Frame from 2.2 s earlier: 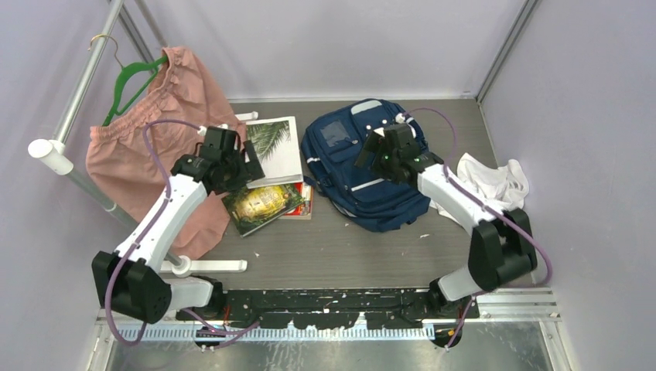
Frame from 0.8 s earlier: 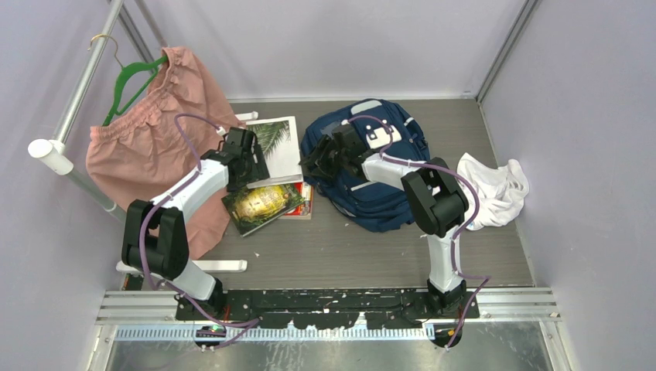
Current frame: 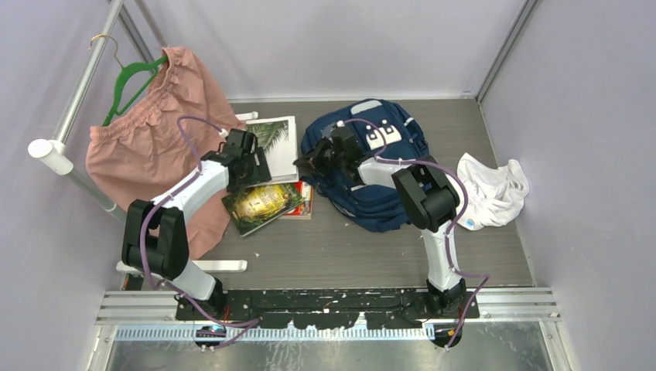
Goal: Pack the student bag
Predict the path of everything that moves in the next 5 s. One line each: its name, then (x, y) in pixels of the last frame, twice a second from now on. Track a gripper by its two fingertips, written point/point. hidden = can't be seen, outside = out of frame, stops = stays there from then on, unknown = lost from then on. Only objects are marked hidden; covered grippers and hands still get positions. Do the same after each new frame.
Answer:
white palm-leaf book: (268, 153) (266, 154) (280, 192) (294, 230) (295, 232) (295, 233) (288, 235) (289, 233) (288, 223) (299, 223) (311, 237)
robot's left gripper: (244, 186)/(267, 180) (235, 174)/(260, 166) (225, 192)/(249, 183) (241, 224)/(262, 213) (246, 237)/(268, 227) (254, 247)/(274, 236) (260, 247)/(278, 236) (265, 239)/(283, 229) (263, 236)/(281, 226) (255, 198)/(277, 198) (263, 190)/(280, 204)
robot's right gripper: (294, 164)/(295, 165) (291, 166)/(291, 166) (289, 197)/(289, 197) (325, 241)/(336, 244) (322, 240)/(344, 244) (306, 224)/(323, 231) (301, 223)/(309, 229) (301, 235)/(309, 239) (298, 237)/(303, 238) (312, 228)/(317, 225) (334, 252)/(337, 247)

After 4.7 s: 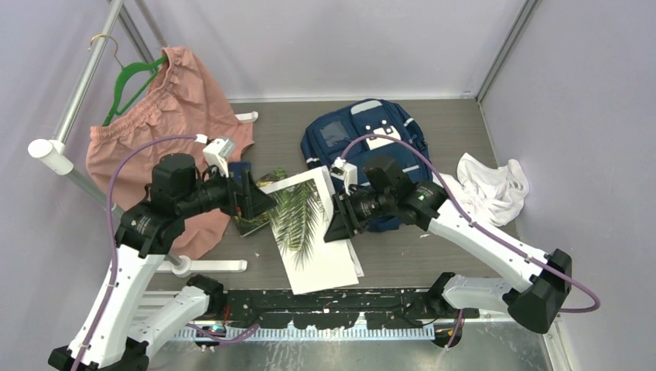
white palm-leaf book: (310, 231) (312, 243) (315, 255) (316, 263) (310, 260) (307, 247) (305, 206) (306, 173) (312, 175) (317, 176) (362, 166)
robot's left gripper: (255, 194)/(277, 201) (275, 192)/(287, 206) (282, 200)/(291, 209) (288, 209)/(293, 215) (293, 220)/(293, 223) (293, 223)/(293, 223) (272, 174)/(273, 174) (275, 154)/(276, 153) (277, 157)/(277, 156) (277, 164)/(278, 159) (246, 173)/(266, 163)
robot's right gripper: (325, 239)/(330, 235) (337, 261)/(340, 256) (339, 266)/(340, 261) (340, 268)/(340, 262) (332, 264)/(332, 259) (328, 251)/(333, 237) (387, 189)/(413, 187) (352, 201)/(356, 204) (345, 190)/(334, 196) (342, 199)/(340, 200) (377, 177)/(379, 178)

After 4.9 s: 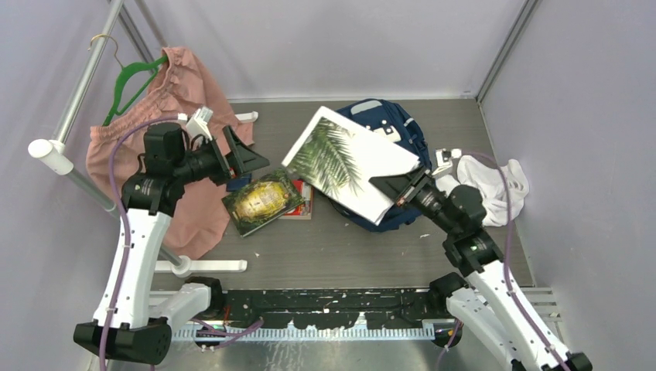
white palm-leaf book: (352, 165) (429, 169) (470, 171) (476, 173) (477, 173) (455, 186) (387, 217) (366, 214) (373, 190) (380, 174) (371, 164)
robot's left gripper: (249, 171)/(268, 161) (277, 190)/(305, 197) (345, 195)/(370, 216) (374, 199)/(389, 215) (381, 205)/(391, 214) (358, 180)/(358, 181) (356, 134)/(357, 134) (359, 132)/(359, 132) (358, 143)/(358, 143) (359, 147)/(359, 147) (363, 158)/(363, 158)
robot's right gripper: (371, 179)/(371, 180) (430, 180)/(433, 182) (461, 181)/(465, 184) (469, 183)/(473, 186) (473, 185)/(477, 188) (454, 197)/(458, 199) (409, 226)/(411, 224) (379, 221)/(382, 222) (387, 196)/(388, 199) (391, 181)/(391, 184) (362, 164)/(363, 167)

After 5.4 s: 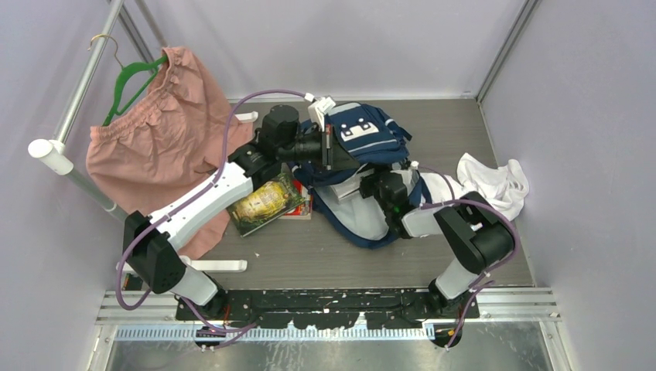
robot's left gripper: (360, 165)/(360, 165) (361, 161)/(361, 161) (378, 179)/(386, 183) (285, 176)/(307, 179) (238, 241)/(258, 228) (240, 244)/(254, 228) (250, 232)/(259, 216) (256, 230)/(261, 221) (248, 200)/(248, 200) (228, 230)/(248, 208) (241, 229)/(253, 207)
robot's right gripper: (351, 157)/(355, 173) (381, 175)/(388, 194) (447, 199)/(463, 220) (435, 194)/(458, 213) (405, 192)/(428, 208) (404, 193)/(425, 209) (402, 193)/(423, 209) (403, 193)/(423, 209) (403, 194)/(423, 209) (393, 193)/(414, 208) (395, 193)/(415, 208)

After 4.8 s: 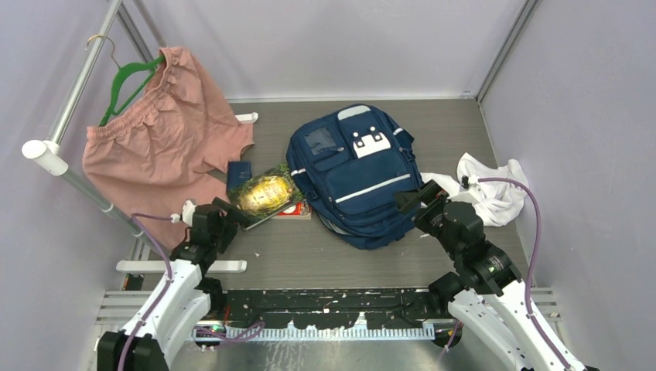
green and yellow book: (265, 195) (266, 193) (258, 190) (264, 160) (272, 142) (276, 137) (269, 129) (269, 131) (269, 135) stops
robot's left gripper: (231, 236)/(246, 213) (252, 220)/(259, 206) (243, 203)/(244, 201) (240, 187)/(242, 186) (248, 165)/(249, 164) (248, 161)/(249, 160) (244, 159)/(244, 158) (242, 158)/(243, 156) (244, 159)/(245, 157) (243, 161)/(243, 160) (244, 164)/(244, 163)
robot's right gripper: (394, 193)/(414, 208) (395, 193)/(415, 209) (393, 193)/(413, 208) (375, 188)/(394, 200) (337, 175)/(344, 186) (302, 161)/(302, 170) (296, 155)/(294, 162) (288, 156)/(287, 163) (287, 157)/(283, 163) (280, 145)/(275, 152) (279, 139)/(276, 144)

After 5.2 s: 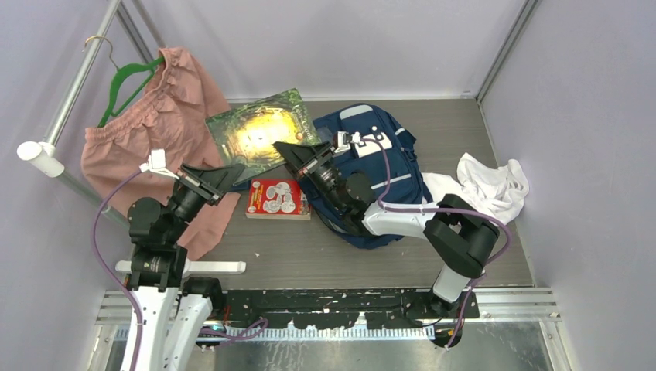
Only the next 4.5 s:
green and yellow book: (263, 134) (337, 141) (334, 206) (307, 242) (302, 242) (301, 212) (301, 183) (305, 178) (308, 172) (397, 157)
robot's left gripper: (242, 166)/(243, 165) (226, 180)/(241, 171) (261, 199)/(271, 198) (282, 210)/(284, 214) (293, 212)/(294, 212) (285, 189)/(287, 188) (276, 166)/(277, 164) (281, 162)/(282, 160) (284, 156)/(285, 155) (290, 159)/(306, 155)
robot's right gripper: (276, 142)/(275, 143) (342, 147)/(342, 149) (346, 207)/(347, 207) (319, 238)/(319, 237) (311, 240)/(313, 233) (356, 213)/(374, 199) (349, 204)/(355, 211) (334, 184)/(329, 192) (321, 180)/(321, 181) (403, 163)/(403, 165)

